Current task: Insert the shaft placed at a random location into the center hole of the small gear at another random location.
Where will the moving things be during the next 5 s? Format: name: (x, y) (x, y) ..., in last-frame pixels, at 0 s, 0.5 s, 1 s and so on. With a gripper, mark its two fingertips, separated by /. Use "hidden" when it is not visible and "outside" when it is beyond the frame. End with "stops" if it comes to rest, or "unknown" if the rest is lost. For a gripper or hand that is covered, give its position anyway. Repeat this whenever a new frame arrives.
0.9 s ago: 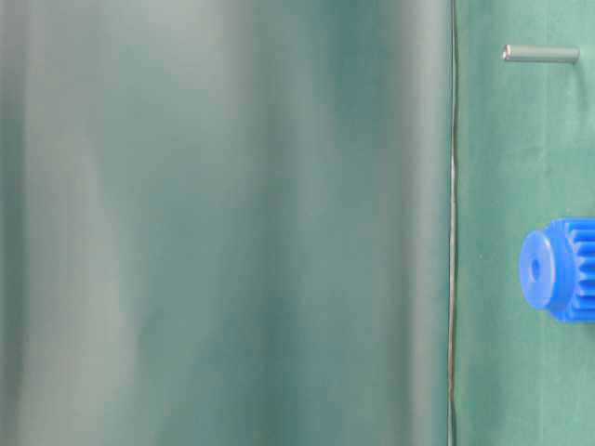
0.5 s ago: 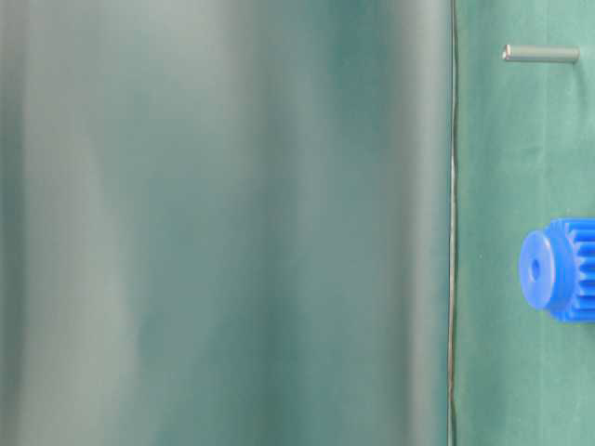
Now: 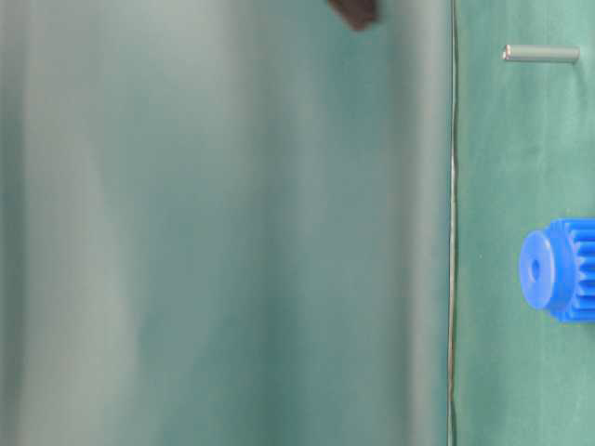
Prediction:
silver metal shaft: (541, 54) (541, 54) (541, 54) (541, 54) (504, 47) (467, 40) (457, 82) (459, 181) (458, 253) (464, 271) (468, 270)
black robot gripper: (371, 22)/(359, 28) (514, 62)/(489, 62) (519, 73)/(495, 72) (510, 73)/(500, 73) (472, 67)/(464, 67) (434, 61)/(428, 61) (423, 103)/(417, 102) (423, 204)/(417, 201) (421, 277)/(415, 272) (427, 295)/(421, 291) (431, 295)/(424, 290)

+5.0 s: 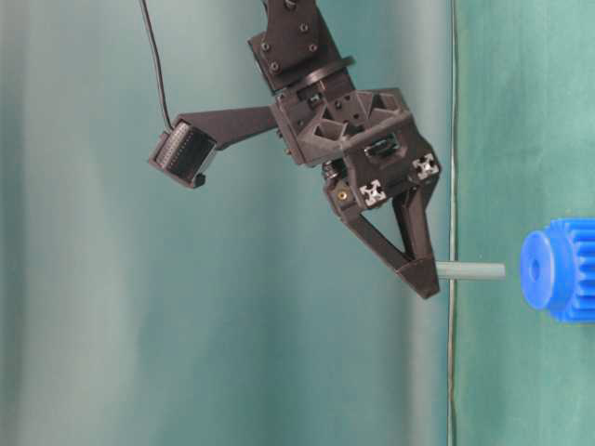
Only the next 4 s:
silver metal shaft: (468, 270) (510, 270) (538, 270) (549, 270) (559, 270) hidden (562, 270) stops
black robot gripper: (430, 295)/(424, 290) (475, 297)/(467, 292) (505, 296)/(495, 291) (516, 296)/(506, 291) (527, 296)/(517, 291) (538, 300)/(513, 287) (510, 307)/(478, 287) (473, 303)/(446, 283) (439, 205)/(414, 197)

